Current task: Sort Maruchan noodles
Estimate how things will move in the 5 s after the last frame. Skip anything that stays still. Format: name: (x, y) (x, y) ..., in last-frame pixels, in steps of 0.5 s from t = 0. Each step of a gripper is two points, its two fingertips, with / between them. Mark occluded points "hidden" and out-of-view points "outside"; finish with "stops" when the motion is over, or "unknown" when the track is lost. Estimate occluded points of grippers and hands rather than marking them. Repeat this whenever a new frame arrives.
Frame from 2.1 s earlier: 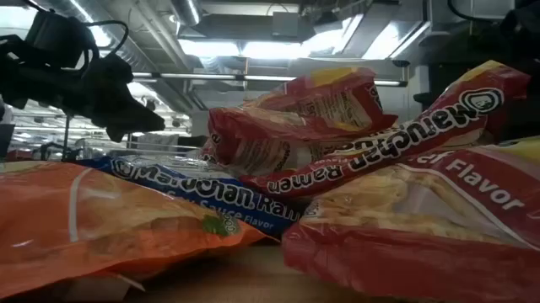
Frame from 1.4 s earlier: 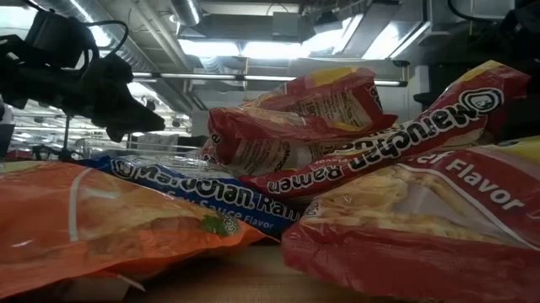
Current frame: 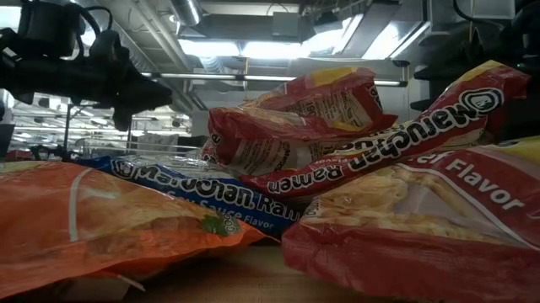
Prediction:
robot's left gripper: (173, 98)/(173, 91) (171, 67)/(172, 60) (171, 66)/(172, 59) (170, 68)/(171, 62) (170, 67)/(171, 60) (171, 52)/(170, 44) outside (210, 44)/(214, 25) (174, 93)/(178, 80) (158, 143)/(160, 141) (138, 181)/(136, 187)
robot's right gripper: (413, 79)/(411, 107) (412, 77)/(411, 110) (411, 78)/(412, 111) (410, 81)/(413, 112) (409, 90)/(415, 117) (411, 85)/(413, 116) (418, 45)/(417, 64) (411, 99)/(408, 106) (405, 106)/(403, 113) stops

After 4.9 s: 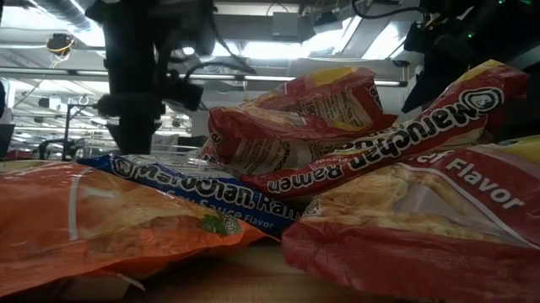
orange ramen packet: hidden hidden hidden hidden (173, 112) (173, 95) (160, 98) (148, 111) (153, 131) (159, 145) hidden
robot's left gripper: (143, 176)/(142, 181) (121, 196)/(116, 204) (117, 199)/(117, 200) (165, 141)/(165, 141) (178, 83)/(178, 83) (183, 73)/(183, 73) (158, 83)/(158, 84) (152, 97)/(152, 97) (154, 119)/(155, 119) (162, 134)/(163, 135) (167, 136)/(174, 139)

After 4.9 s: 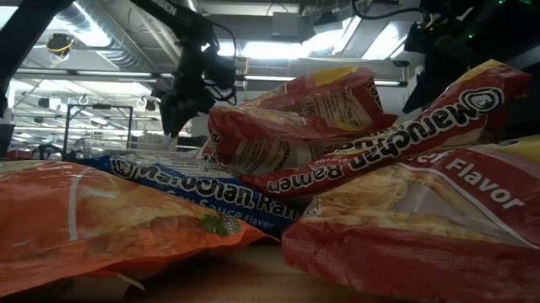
red and yellow ramen packet: (316, 104) (316, 104) (316, 104) (316, 104) (320, 108) (321, 116) (319, 125) (314, 113) (309, 82) (309, 82) (305, 103)
robot's left gripper: (167, 136)/(173, 138) (172, 125)/(181, 124) (205, 56)/(212, 46) outside (300, 91)/(298, 80) (296, 114)/(292, 103) (279, 124)/(278, 124) (292, 91)/(292, 91) (301, 53)/(301, 53) (307, 52)/(307, 52) (303, 79)/(303, 79)

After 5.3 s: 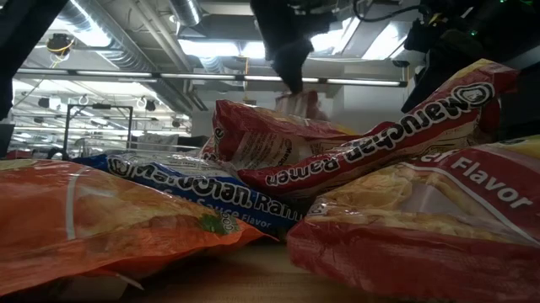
red and yellow ramen packet: (302, 120) (304, 132) hidden hidden hidden hidden hidden hidden hidden hidden hidden
robot's left gripper: (300, 98)/(300, 98) (308, 116)/(308, 116) (308, 135)/(308, 135) (296, 147)/(297, 150) (306, 120)/(311, 123) (320, 135)/(324, 136) (326, 163)/(329, 163) (331, 137)/(332, 138) (324, 162)/(324, 162) (325, 180)/(326, 180) (334, 129)/(334, 129)
robot's right gripper: (409, 103)/(403, 112) (409, 103)/(403, 112) (409, 103)/(403, 112) (411, 101)/(403, 112) (395, 103)/(388, 112) (394, 123)/(387, 130) (393, 122)/(386, 129) (388, 119)/(382, 126) stops

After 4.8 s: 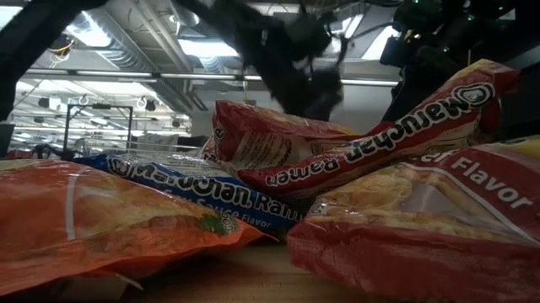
blue ramen packet: hidden hidden hidden hidden hidden hidden hidden hidden (191, 141) (155, 87) (40, 3)
robot's left gripper: (334, 149)/(334, 149) (323, 54)/(323, 54) (286, 21)/(287, 16) (265, 86)/(268, 79) (230, 135)/(237, 130) (235, 159)/(245, 155) (223, 205)/(235, 204) (231, 195)/(236, 193) (232, 160)/(232, 159) (176, 70)/(176, 69) outside
robot's right gripper: (386, 117)/(381, 126) (378, 92)/(369, 111) (383, 101)/(373, 116) (393, 107)/(382, 119) (398, 104)/(385, 116) (402, 106)/(387, 118) stops

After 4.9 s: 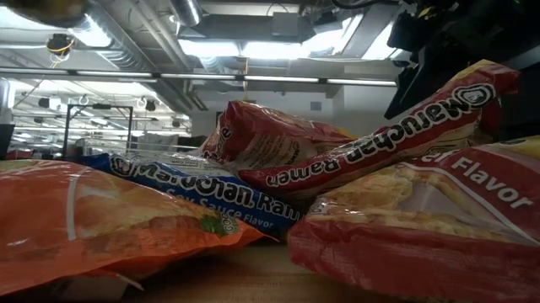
robot's left gripper: outside outside outside outside outside outside outside outside (253, 37)/(259, 12) (250, 66)/(234, 53) (261, 64)/(238, 54)
robot's right gripper: (399, 108)/(386, 118) (396, 106)/(384, 116) (390, 101)/(379, 112) (388, 102)/(378, 112) (387, 102)/(378, 112) (387, 102)/(378, 112) (388, 102)/(378, 111) (392, 98)/(378, 110) (397, 96)/(378, 109) stops

